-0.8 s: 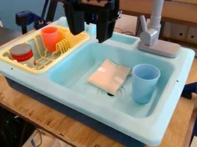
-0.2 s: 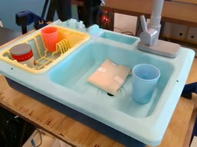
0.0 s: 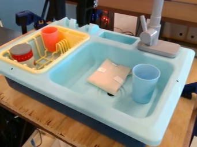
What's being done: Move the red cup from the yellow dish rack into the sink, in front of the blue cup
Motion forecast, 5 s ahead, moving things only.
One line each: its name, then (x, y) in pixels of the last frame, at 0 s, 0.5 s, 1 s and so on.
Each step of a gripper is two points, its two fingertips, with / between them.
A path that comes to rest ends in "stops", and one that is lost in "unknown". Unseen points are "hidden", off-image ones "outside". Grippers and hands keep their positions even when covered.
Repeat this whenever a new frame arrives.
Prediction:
red cup: (50, 39) (50, 39) (50, 39) (51, 39) (51, 39) (52, 39) (50, 38) (53, 21) (88, 34) (101, 58) (113, 76)
black robot gripper: (61, 20)/(82, 26) (49, 23)/(69, 28) (45, 26)/(62, 31) (48, 29)/(65, 34) (52, 33)/(68, 38) (54, 36)/(64, 40) (51, 35)/(56, 38) (54, 17)/(60, 19) (91, 30)/(96, 33) (104, 55)/(110, 59) (115, 75)/(121, 79)

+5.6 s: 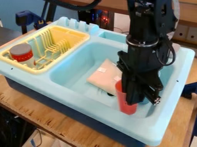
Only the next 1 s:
red cup: (127, 97) (126, 103) (124, 106)
black robot gripper: (128, 99)/(134, 103) (128, 106)/(135, 111) (123, 102)/(135, 112)

